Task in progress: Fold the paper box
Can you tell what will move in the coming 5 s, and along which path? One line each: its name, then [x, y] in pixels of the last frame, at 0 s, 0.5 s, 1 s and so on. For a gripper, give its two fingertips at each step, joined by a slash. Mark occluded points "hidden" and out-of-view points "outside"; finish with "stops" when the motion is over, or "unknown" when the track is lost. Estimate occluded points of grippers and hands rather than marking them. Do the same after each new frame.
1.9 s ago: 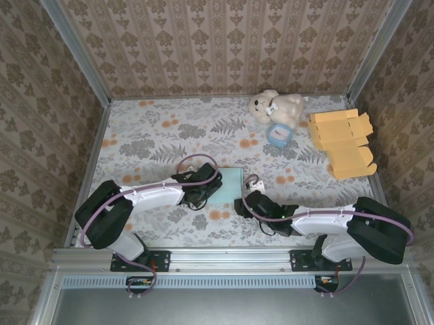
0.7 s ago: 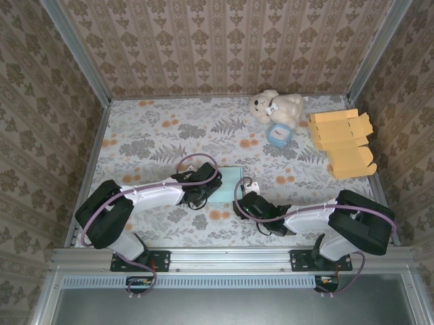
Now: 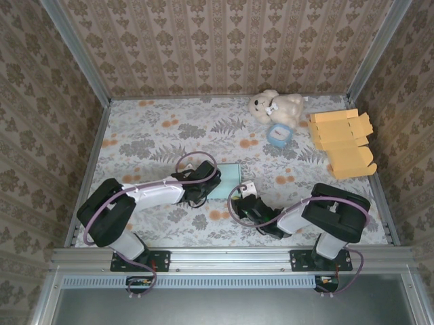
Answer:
light teal paper box: [220, 181] [219, 178] [218, 173] [217, 170] [216, 173] [215, 177] [214, 179] [213, 179] [214, 180] [216, 181] [218, 182]
robot's left gripper: [199, 194]/[212, 181] [200, 191]/[213, 178] [200, 187]/[213, 175] [201, 186]/[213, 173] [201, 184]/[214, 172] [198, 192]/[212, 179] [189, 191]/[206, 179] [184, 159]/[203, 155] [198, 160]/[215, 159] [211, 165]/[226, 167] [212, 166]/[226, 166]
robot's right gripper: [235, 198]/[242, 195] [232, 191]/[242, 187] [229, 183]/[240, 180] [231, 176]/[238, 175] [229, 172]/[235, 172] [231, 181]/[240, 181] [238, 184]/[246, 184] [240, 183]/[240, 183] [238, 183]/[238, 183] [237, 178]/[237, 178] [237, 178]/[237, 178]

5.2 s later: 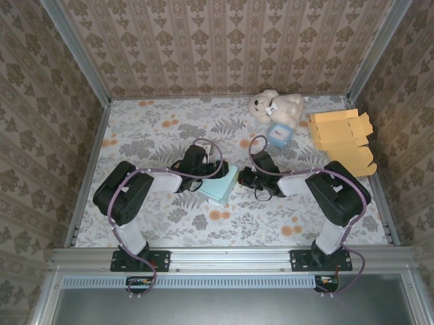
robot's left gripper: [212, 167]/[226, 167] [213, 168]/[227, 168] [217, 169]/[230, 168] [216, 169]/[228, 167] [217, 169]/[229, 167] [213, 167]/[226, 165] [197, 174]/[212, 169] [200, 184]/[216, 181] [200, 188]/[216, 185] stops
robot's right gripper: [240, 178]/[240, 178] [246, 174]/[246, 174] [243, 173]/[243, 173] [250, 177]/[250, 177] [242, 176]/[242, 176] [242, 175]/[242, 175] [247, 190]/[247, 190] [235, 202]/[235, 202] [228, 203]/[228, 203] stops

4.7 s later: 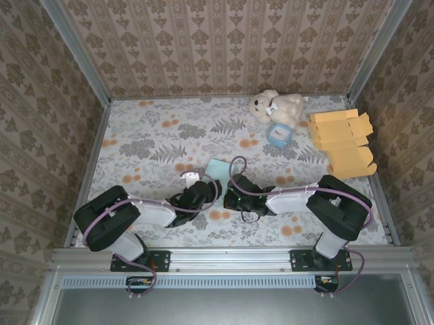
light teal paper box: [217, 181] [219, 183] [220, 184] [221, 184] [223, 179] [226, 178] [227, 179] [227, 180] [221, 170] [214, 157] [200, 145]
robot's left gripper: [201, 188]/[217, 184] [203, 190]/[220, 187] [195, 175]/[212, 172] [204, 170]/[221, 169] [217, 162]/[233, 161] [200, 156]/[217, 152] [194, 193]/[211, 187] [205, 196]/[221, 190] [209, 187]/[222, 181] [200, 160]/[213, 154] [176, 138]/[189, 130]
robot's right gripper: [225, 202]/[225, 202] [232, 203]/[233, 203] [246, 185]/[246, 185] [243, 175]/[243, 175] [241, 172]/[241, 172] [248, 174]/[258, 176] [235, 158]/[247, 157] [234, 166]/[245, 164] [240, 174]/[250, 173] [231, 170]/[241, 171] [209, 145]/[218, 146]

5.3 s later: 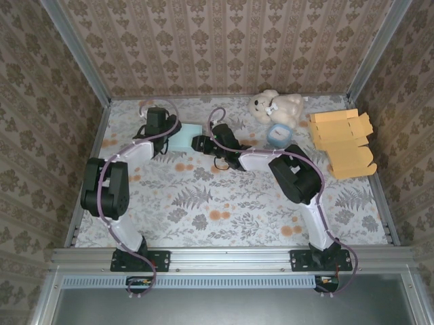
yellow cardboard box blank: [344, 142] [344, 142] [344, 142] [344, 142] [344, 142] [344, 141] [347, 138] [327, 147] [282, 168] [258, 182] [250, 184]
robot's left gripper: [162, 130]/[174, 122] [156, 138]/[169, 130] [151, 120]/[166, 111] [189, 171]/[208, 172] [204, 186]/[222, 193] [204, 187]/[223, 195] [202, 186]/[221, 193] [187, 181]/[207, 184] [160, 184]/[181, 183] [158, 189]/[178, 186] [174, 189]/[193, 187]
robot's right gripper: [193, 142]/[202, 143] [190, 140]/[199, 141] [210, 132]/[221, 131] [279, 110]/[296, 107] [311, 133]/[325, 130] [307, 132]/[317, 130] [313, 131]/[314, 131] [316, 107]/[317, 107] [259, 164]/[259, 164] [215, 178]/[222, 177] [237, 175]/[249, 171]

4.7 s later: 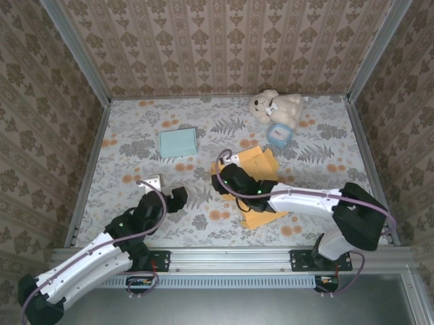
yellow cardboard box blank: [250, 184] [249, 185] [249, 185] [243, 198] [232, 181] [226, 184] [223, 186] [223, 186] [225, 183] [227, 182] [228, 189]
robot's left gripper: [162, 191]/[181, 188] [183, 181]/[203, 179] [198, 173]/[215, 172] [212, 178]/[212, 178] [199, 164]/[199, 164] [187, 167]/[187, 167] [187, 167]/[187, 167] [187, 167]/[187, 167] [185, 167]/[188, 168] [185, 172]/[190, 173] [200, 165]/[205, 166]
robot's right gripper: [216, 176]/[225, 174] [246, 180]/[258, 176] [256, 185]/[268, 181] [255, 185]/[268, 181] [247, 153]/[262, 146] [235, 157]/[238, 144] [242, 157]/[241, 148] [240, 157]/[240, 154] [241, 155]/[241, 155] [249, 152]/[249, 152] [251, 164]/[251, 164]

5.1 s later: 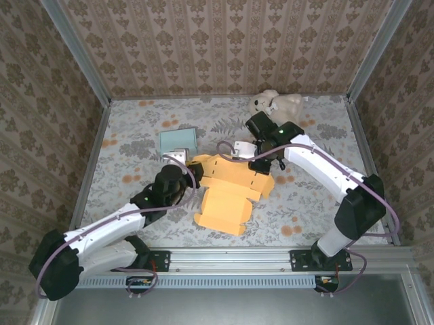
yellow cardboard box blank: [229, 190] [227, 190] [225, 190] [224, 188] [223, 187] [223, 186] [223, 186] [229, 190] [226, 189] [222, 186] [219, 185]
robot's left gripper: [195, 163]/[200, 163] [200, 159]/[205, 159] [214, 161]/[219, 162] [193, 166]/[197, 166] [190, 172]/[194, 171] [198, 173]/[202, 172] [211, 173]/[215, 173] [195, 171]/[199, 171] [173, 180]/[178, 180] [173, 182]/[178, 182] [170, 182]/[175, 182]
robot's right gripper: [252, 166]/[252, 165] [251, 167]/[251, 167] [247, 166]/[248, 166] [246, 167]/[246, 167] [245, 168]/[245, 168] [245, 169]/[245, 168] [245, 169]/[245, 169] [247, 165]/[247, 165] [237, 166]/[237, 165] [229, 157]/[228, 157] [222, 158]/[222, 158]

